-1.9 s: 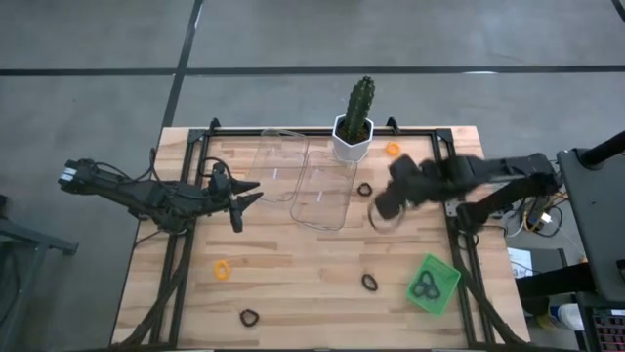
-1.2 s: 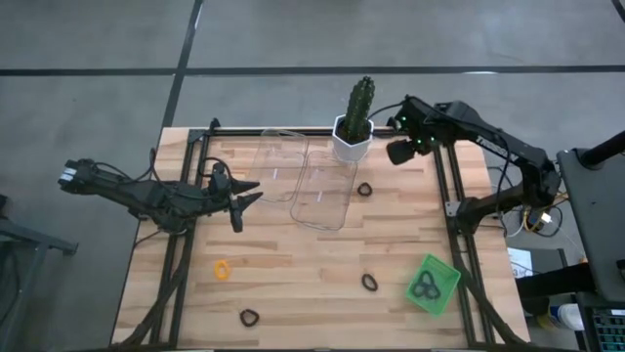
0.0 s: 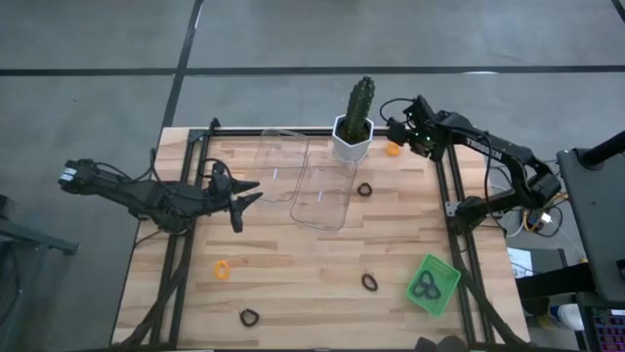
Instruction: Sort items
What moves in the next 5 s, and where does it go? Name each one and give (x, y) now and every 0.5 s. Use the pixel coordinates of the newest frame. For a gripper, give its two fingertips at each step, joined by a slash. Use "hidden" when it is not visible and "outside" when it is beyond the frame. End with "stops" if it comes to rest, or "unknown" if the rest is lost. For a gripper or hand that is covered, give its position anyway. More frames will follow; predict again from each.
robot's left gripper: (259, 184)/(262, 192) (259, 184)/(262, 192) (259, 184)/(262, 192) (259, 183)/(262, 191) (255, 175)/(259, 183) (253, 174)/(257, 182) stops
robot's right gripper: (398, 144)/(409, 150) (399, 140)/(410, 147) (390, 148)/(400, 154) (392, 145)/(403, 151) (396, 146)/(407, 151) (394, 147)/(405, 154) (394, 146)/(405, 152) (393, 145)/(402, 153) (390, 153)/(399, 162) stops

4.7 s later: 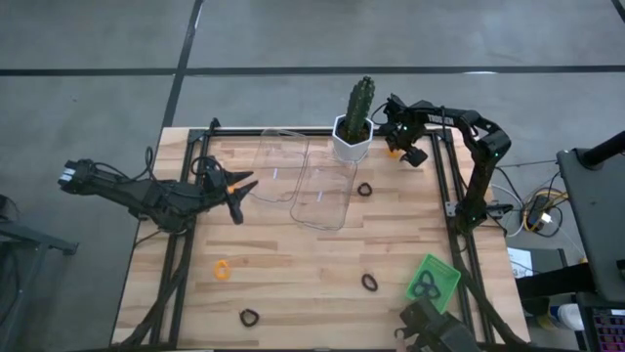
orange hair tie: (393, 149) (393, 149) (394, 150) (394, 151) (395, 153) (406, 136) (415, 117) (402, 126) (377, 151) (352, 175) (343, 186)
robot's right gripper: (392, 152)/(400, 160) (393, 151)/(402, 159) (394, 151)/(403, 159) (397, 156)/(401, 160) (401, 157)/(402, 158) (411, 136)/(411, 137) (426, 115)/(426, 116) (409, 123)/(409, 124) (379, 155)/(379, 156) (357, 174)/(358, 174) (346, 186)/(347, 185)

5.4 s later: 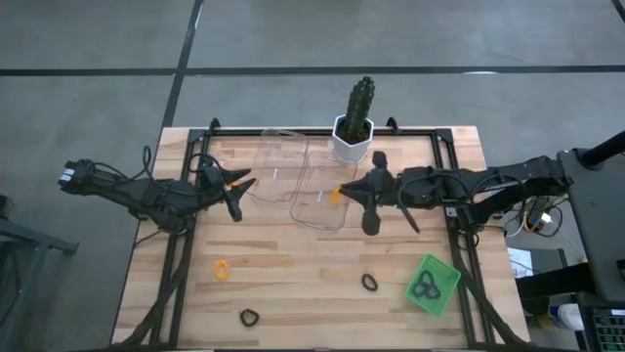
orange hair tie: (336, 195) (328, 190) (323, 187) hidden hidden hidden hidden hidden (323, 204) stops
robot's left gripper: (250, 170)/(255, 178) (251, 171)/(255, 178) (251, 172)/(256, 179) (251, 173)/(255, 180) (250, 173)/(254, 180) (250, 173)/(254, 180) (250, 173)/(254, 180) (227, 156)/(234, 162) (222, 153)/(230, 158) (220, 145)/(228, 149) (227, 165)/(234, 168)
robot's right gripper: (339, 189)/(339, 188) (327, 180)/(327, 179) (323, 184)/(324, 183) (321, 193)/(322, 192) (323, 200)/(323, 199) (323, 200)/(324, 199) (322, 202)/(324, 195) (317, 180)/(320, 174) (335, 152)/(338, 144) (342, 147)/(344, 139) (364, 158)/(364, 148)

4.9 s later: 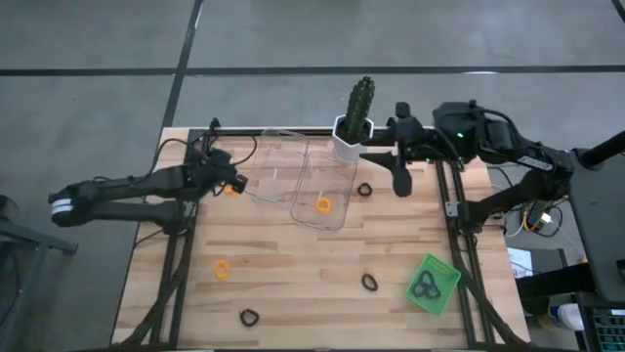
orange hair tie: (229, 186) (229, 186) (229, 186) (229, 186) (229, 186) (228, 186) (223, 176) (229, 149) (260, 131) (299, 141) (309, 140)
robot's left gripper: (228, 160)/(234, 163) (223, 172)/(229, 174) (217, 179)/(224, 178) (216, 182)/(223, 181) (218, 185)/(225, 184) (217, 186)/(222, 186) (212, 184)/(212, 184) (214, 147)/(214, 147) (258, 124)/(258, 124) (297, 133)/(297, 133) (305, 132)/(305, 132)
robot's right gripper: (360, 155)/(360, 145) (374, 167)/(375, 160) (376, 171)/(376, 163) (375, 171)/(375, 163) (375, 171)/(375, 163) (375, 171)/(375, 163) (374, 171)/(375, 164) (374, 171)/(374, 165) (351, 178)/(352, 169) (325, 168)/(331, 152) (317, 159)/(325, 144)

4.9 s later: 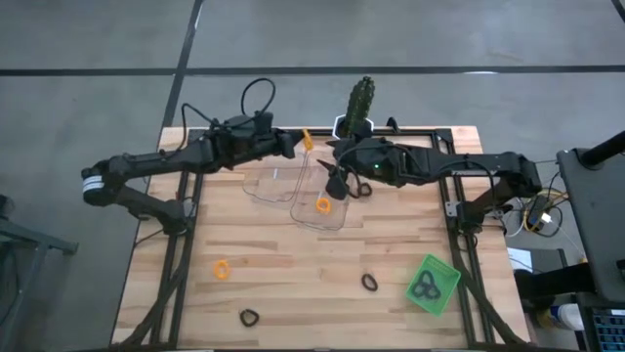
orange hair tie: (308, 140) (312, 141) (315, 139) (316, 139) (316, 139) (316, 139) (319, 140) (322, 140) (333, 166) (328, 193) hidden
robot's left gripper: (304, 133)/(304, 133) (308, 134)/(308, 134) (311, 133)/(311, 133) (312, 134)/(312, 134) (311, 134)/(312, 135) (310, 136)/(311, 136) (310, 136)/(311, 136) (310, 138)/(314, 140) (292, 159)/(296, 163) (230, 176)/(239, 178) (222, 208)/(231, 210)
robot's right gripper: (318, 160)/(326, 145) (315, 155)/(323, 141) (315, 149)/(324, 136) (320, 142)/(321, 141) (321, 142)/(321, 141) (321, 142)/(321, 141) (321, 142)/(321, 141) (323, 144)/(323, 144) (332, 166)/(333, 166) (322, 198)/(323, 196) (320, 206)/(322, 202)

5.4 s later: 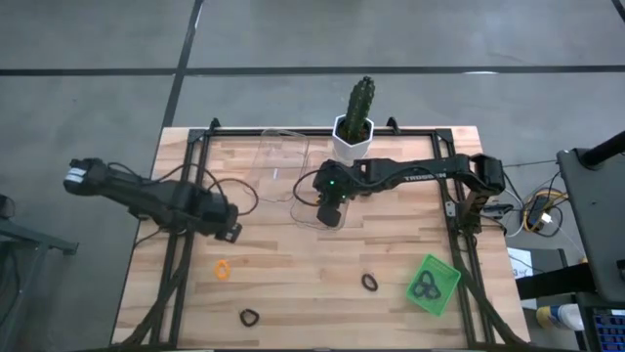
orange hair tie: (222, 270) (222, 270) (222, 270) (222, 270) (222, 270) (224, 272) hidden hidden (307, 189) (322, 175) (324, 169)
robot's left gripper: (216, 233)/(225, 236) (205, 252)/(214, 255) (212, 261)/(220, 265) (211, 264)/(220, 268) (211, 266)/(219, 270) (219, 267)/(219, 267) (246, 249)/(246, 249) (279, 215)/(279, 215) (301, 180)/(301, 180) (321, 170)/(321, 170) (322, 161)/(322, 161)
robot's right gripper: (317, 202)/(318, 198) (317, 202)/(319, 198) (319, 197)/(320, 193) (323, 190)/(324, 186) (326, 191)/(326, 186) (345, 189)/(345, 185) (380, 185)/(379, 179) (382, 199)/(381, 195) (372, 209)/(370, 204) (352, 193)/(353, 190) (352, 177)/(355, 170)

